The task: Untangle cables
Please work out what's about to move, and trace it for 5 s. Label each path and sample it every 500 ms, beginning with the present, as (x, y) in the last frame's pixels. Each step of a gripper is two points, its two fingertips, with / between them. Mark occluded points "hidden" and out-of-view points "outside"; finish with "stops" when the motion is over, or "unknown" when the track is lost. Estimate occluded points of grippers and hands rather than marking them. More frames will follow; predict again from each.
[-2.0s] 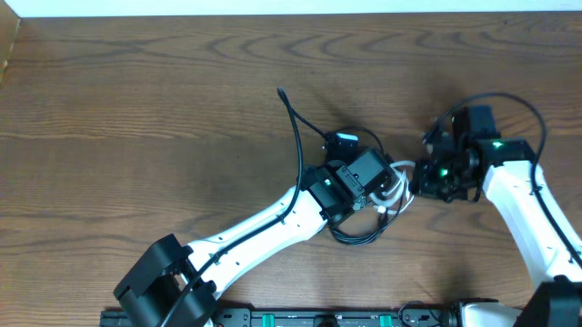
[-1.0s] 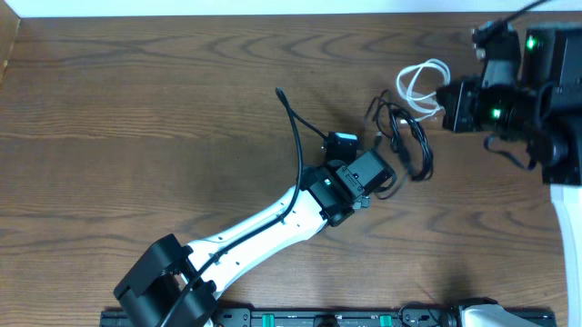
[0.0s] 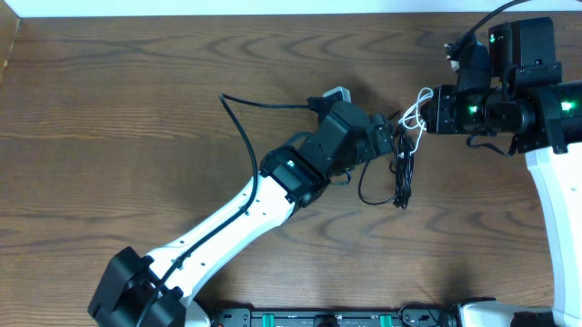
white cable: (416, 116) (416, 116) (412, 116) (394, 137) (391, 147) (391, 148) (390, 148) (390, 148) (395, 146) (400, 144) (404, 143)
black cable: (394, 168) (394, 168) (391, 170) (386, 177) (387, 184) (387, 185) (387, 185) (387, 185) (387, 184) stops
robot's left gripper: (351, 142)/(393, 128) (368, 138)/(404, 133) (384, 143)/(412, 143) (363, 166)/(371, 167) (370, 178)/(372, 178) (369, 178)/(371, 178) (369, 178)/(371, 178) (369, 178)/(371, 178) (370, 177)/(371, 178) (365, 172)/(366, 172) (364, 172)/(365, 172)
robot's right gripper: (423, 111)/(423, 111) (423, 112)/(423, 112) (420, 113)/(420, 113) (420, 112)/(420, 112) (418, 147)/(425, 148) (391, 160)/(409, 169) (389, 153)/(402, 165) (384, 156)/(384, 157) (418, 147)/(418, 147) (419, 169)/(420, 171) (392, 165)/(404, 173)

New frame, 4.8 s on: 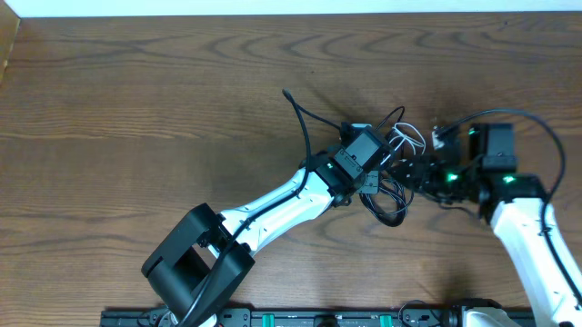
white cable: (404, 143) (404, 143) (404, 143) (405, 144) (417, 143) (458, 120) (500, 98) hidden hidden hidden hidden
black cable: (386, 181) (386, 181) (386, 181) (386, 181) (386, 180) (379, 183) (372, 185) (372, 185) (370, 185) stops
robot's left gripper: (364, 172)/(365, 172) (364, 172)/(365, 172) (364, 172)/(365, 172) (363, 172)/(365, 172) (362, 173)/(364, 173) (363, 174)/(364, 174) (330, 192)/(332, 192) (332, 192)/(334, 192) (331, 190)/(341, 191) (321, 168)/(334, 168) (340, 184)/(350, 186)
robot's right gripper: (391, 171)/(401, 178) (386, 156)/(397, 163) (377, 158)/(380, 160) (378, 160)/(378, 160) (407, 147)/(407, 147) (409, 128)/(409, 128) (516, 76)/(516, 76) outside outside outside (558, 88)/(569, 117)

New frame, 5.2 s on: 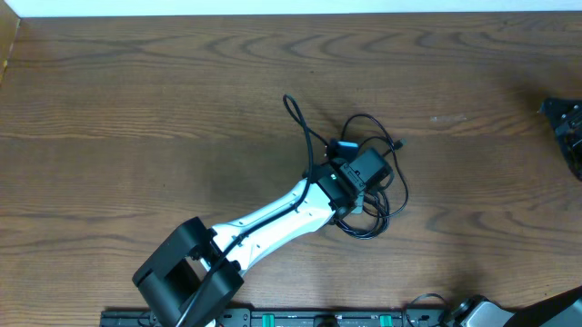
black cable: (366, 185) (366, 185) (366, 185) (357, 188) (356, 188) (345, 187) (332, 181) (328, 177) stops
robot's left gripper: (333, 191)/(341, 192) (326, 193)/(349, 197) (332, 204)/(333, 205) (321, 194)/(345, 197) (311, 220)/(334, 222) (315, 221)/(316, 221) (295, 173)/(297, 173) (299, 164)/(301, 164) (300, 162)/(302, 162) (301, 164)/(303, 164) (307, 155)/(309, 155)
robot's right gripper: (546, 100)/(557, 131) (512, 113)/(524, 144) (475, 126)/(492, 152) (468, 138)/(492, 163) (469, 138)/(493, 164) (469, 140)/(494, 166) (446, 147)/(469, 168) (373, 175)/(390, 194) (331, 184)/(344, 208) (364, 173)/(364, 173) (344, 176)/(353, 200)

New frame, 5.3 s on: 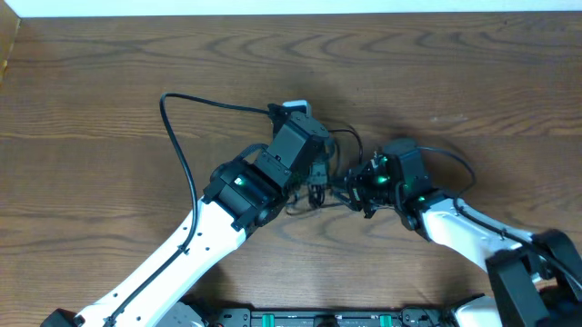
black cable: (325, 173) (331, 173) (328, 169) (324, 169) (326, 180) (324, 187) (335, 178) (353, 162) (293, 150) (313, 153) (322, 169)
robot's left gripper: (314, 150)/(316, 150) (321, 148)/(323, 148) (320, 146)/(322, 146) (305, 144)/(306, 143) (324, 163)/(326, 162) (319, 166)/(321, 165) (324, 172)/(325, 171) (315, 169)/(316, 168) (251, 144)/(253, 144) (289, 140)/(291, 140) (298, 114)/(300, 114)
robot's right gripper: (327, 183)/(330, 190) (353, 168)/(353, 168) (361, 175)/(371, 173) (351, 191)/(356, 184) (336, 202)/(348, 182) (327, 201)/(338, 178) (344, 140)/(344, 140) (480, 91)/(480, 91) (526, 106)/(526, 106) (462, 112)/(463, 116) (459, 115)/(460, 118)

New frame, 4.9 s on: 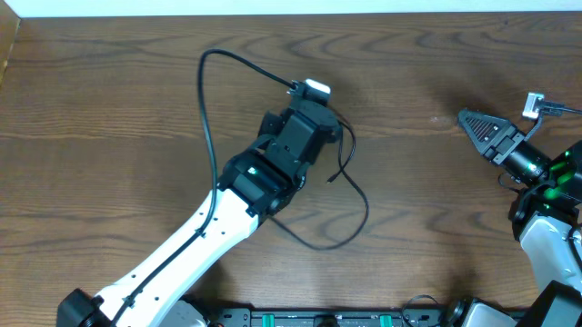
black cable: (320, 168) (330, 173) (336, 183) (336, 190) (340, 187) (349, 186) (358, 189) (367, 193) (370, 195) (370, 198) (372, 206)
robot's left gripper: (294, 112)/(296, 113) (322, 140)/(324, 140) (331, 150)/(332, 150) (340, 154)/(341, 155) (339, 155)/(341, 156) (314, 135)/(316, 135) (347, 183)/(349, 184) (324, 180)/(329, 183) (310, 177)/(343, 198) (288, 167)/(334, 177) (288, 172)/(335, 179)
robot's right gripper: (460, 114)/(461, 116) (427, 126)/(427, 125) (379, 152)/(379, 156) (348, 162)/(354, 163) (353, 168)/(353, 168) (363, 166)/(363, 166) (360, 163)/(360, 163) (369, 160)/(369, 160) (370, 159)/(370, 159) (373, 160)/(373, 160) (383, 163)/(383, 163)

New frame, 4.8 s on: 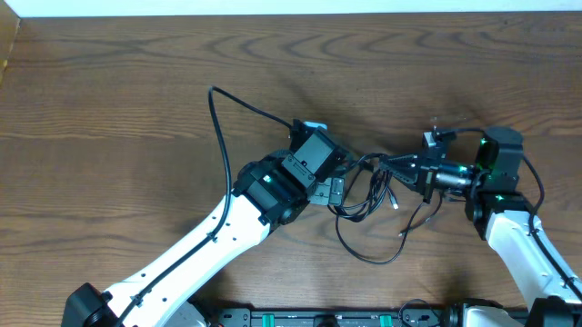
black cable: (373, 200) (372, 215) (376, 219) (382, 216) (367, 211) (349, 200) (346, 187) (346, 184) (347, 183) (350, 181) (352, 177)
robot's left gripper: (288, 170)/(335, 178) (292, 182)/(339, 176) (310, 203)/(345, 187) (338, 202)/(364, 178) (347, 194)/(348, 193) (299, 191)/(300, 190) (305, 166)/(306, 165) (306, 166)/(307, 165) (307, 167)/(308, 166) (315, 172)/(316, 171) (323, 182)/(324, 181)
robot's right gripper: (381, 162)/(381, 162) (381, 173)/(381, 173) (387, 175)/(387, 175) (392, 172)/(392, 172) (394, 168)/(394, 168) (384, 167)/(388, 170) (332, 201)/(335, 205) (319, 202)/(326, 212) (320, 197)/(328, 209) (319, 194)/(328, 206) (335, 201)/(335, 201)

